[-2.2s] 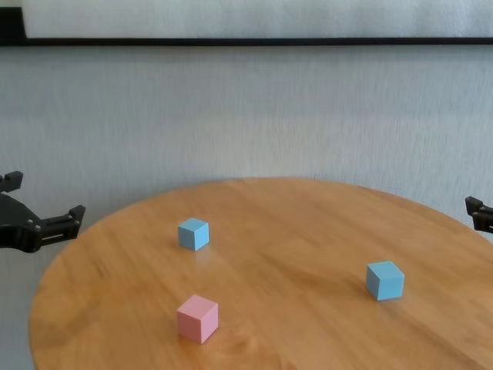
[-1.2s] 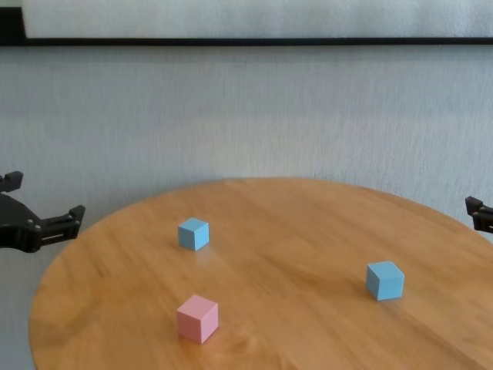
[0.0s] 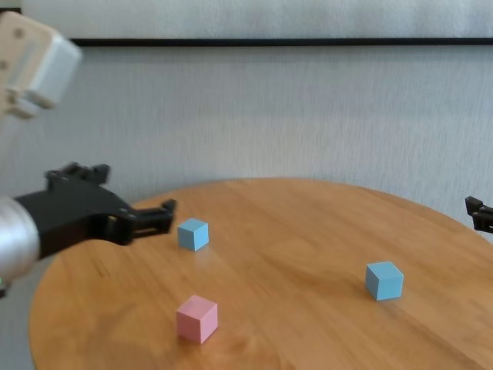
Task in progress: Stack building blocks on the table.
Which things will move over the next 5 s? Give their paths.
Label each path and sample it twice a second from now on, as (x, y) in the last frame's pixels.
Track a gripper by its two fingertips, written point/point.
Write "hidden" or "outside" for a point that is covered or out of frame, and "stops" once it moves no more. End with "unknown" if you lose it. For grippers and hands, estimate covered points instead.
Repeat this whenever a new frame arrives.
robot's left gripper: (95, 169)/(155, 200) (148, 189)/(207, 219) (178, 208)/(237, 240) (189, 228)/(251, 258) (187, 255)/(249, 284) (181, 275)/(243, 303) (175, 283)/(236, 310) (173, 285)/(233, 312) (172, 286)/(232, 313) (168, 290)/(228, 316) (168, 291)/(228, 317)

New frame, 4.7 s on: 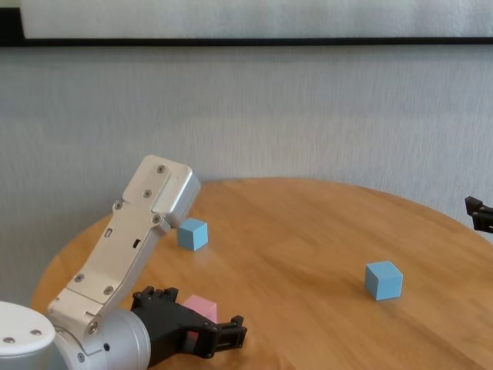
pink cube: (197, 319) (197, 319) (197, 319) (197, 319) (198, 319) (199, 320) (203, 318) (227, 264) (259, 256) (273, 249) (280, 266)
robot's left gripper: (168, 291)/(228, 317) (168, 290)/(227, 316) (168, 288)/(227, 314) (168, 292)/(227, 317) (170, 296)/(227, 320) (176, 303)/(222, 322) (182, 302)/(212, 315) (209, 263)/(231, 275) (249, 239)/(268, 253) (264, 241)/(282, 254) (270, 251)/(288, 264)

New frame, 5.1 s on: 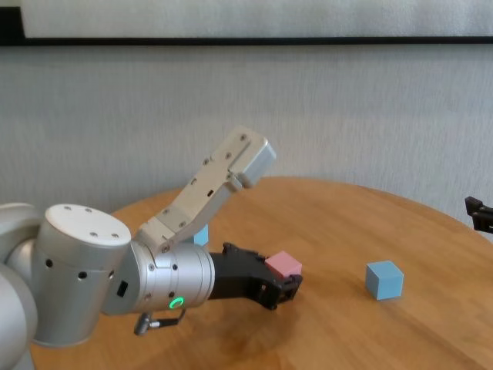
pink cube: (282, 271) (280, 278) (275, 282) stops
robot's left gripper: (271, 254)/(289, 267) (271, 267)/(289, 280) (264, 265)/(286, 281) (234, 226)/(269, 251) (170, 174)/(216, 210) (159, 170)/(208, 207) (166, 172)/(214, 209) (168, 173)/(216, 210) stops
robot's right gripper: (466, 202)/outside (466, 202)/outside (466, 202)/outside (466, 202)/outside (466, 202)/outside (475, 202)/outside (465, 214)/outside (428, 230)/(488, 218) (407, 241)/(467, 224) (383, 260)/(442, 243) (366, 268)/(425, 254)

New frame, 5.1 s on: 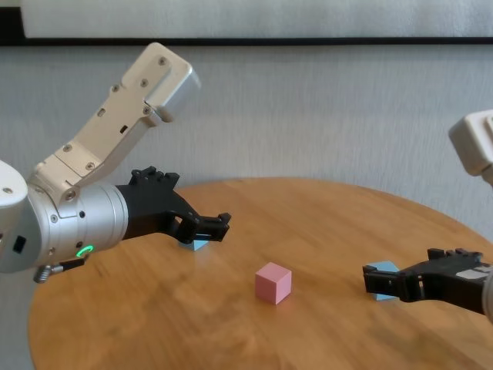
blue cube: (384, 281) (384, 281) (384, 281) (384, 281) (384, 281) (384, 281) (384, 281) (390, 279) (359, 237) (325, 233) (315, 230)
robot's right gripper: (364, 269)/(423, 254) (355, 270)/(414, 257) (348, 271)/(406, 259) (346, 271)/(404, 261) (344, 272)/(402, 263) (344, 272)/(400, 262) (356, 273)/(398, 265) (365, 274)/(390, 268) (344, 247)/(365, 241) (310, 233)/(331, 226) (295, 239)/(315, 230)

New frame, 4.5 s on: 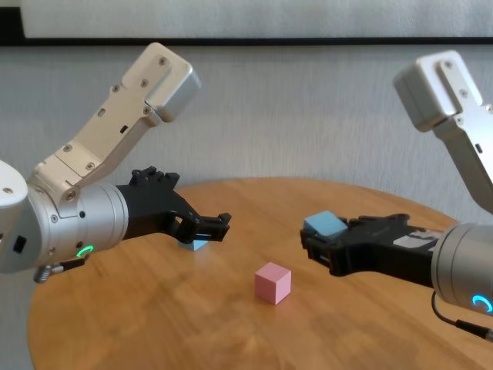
blue cube: (325, 233) (315, 230) (304, 227) (295, 224) (280, 243) (267, 248) (265, 247) (267, 251) (268, 254) stops
robot's right gripper: (310, 233)/(331, 226) (295, 239)/(315, 230) (284, 231)/(304, 220) (275, 231)/(293, 219) (262, 244)/(280, 232) (250, 251)/(267, 239) (247, 250)/(265, 239) (249, 253)/(266, 242) (249, 255)/(266, 244) (251, 256)/(268, 245) (253, 258)/(271, 247)

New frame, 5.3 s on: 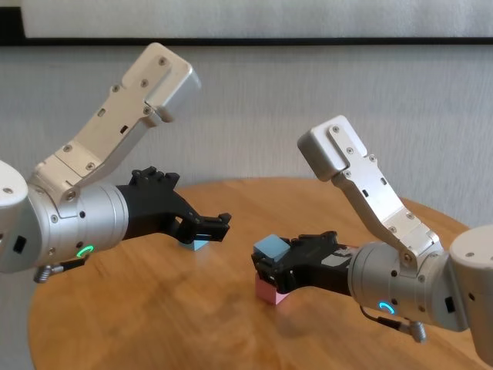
robot's left gripper: (170, 173)/(218, 210) (170, 173)/(218, 210) (170, 173)/(218, 210) (170, 173)/(218, 210) (170, 173)/(218, 210) (170, 173)/(218, 210) (156, 167)/(203, 202) (133, 159)/(180, 189) (147, 158)/(194, 183) (154, 175)/(202, 196) (158, 186)/(206, 205)
robot's right gripper: (253, 259)/(270, 249) (250, 258)/(270, 246) (242, 248)/(276, 230) (254, 208)/(302, 191) (319, 176)/(369, 162) (393, 173)/(446, 157) (419, 176)/(473, 158) (414, 177)/(468, 160) stops

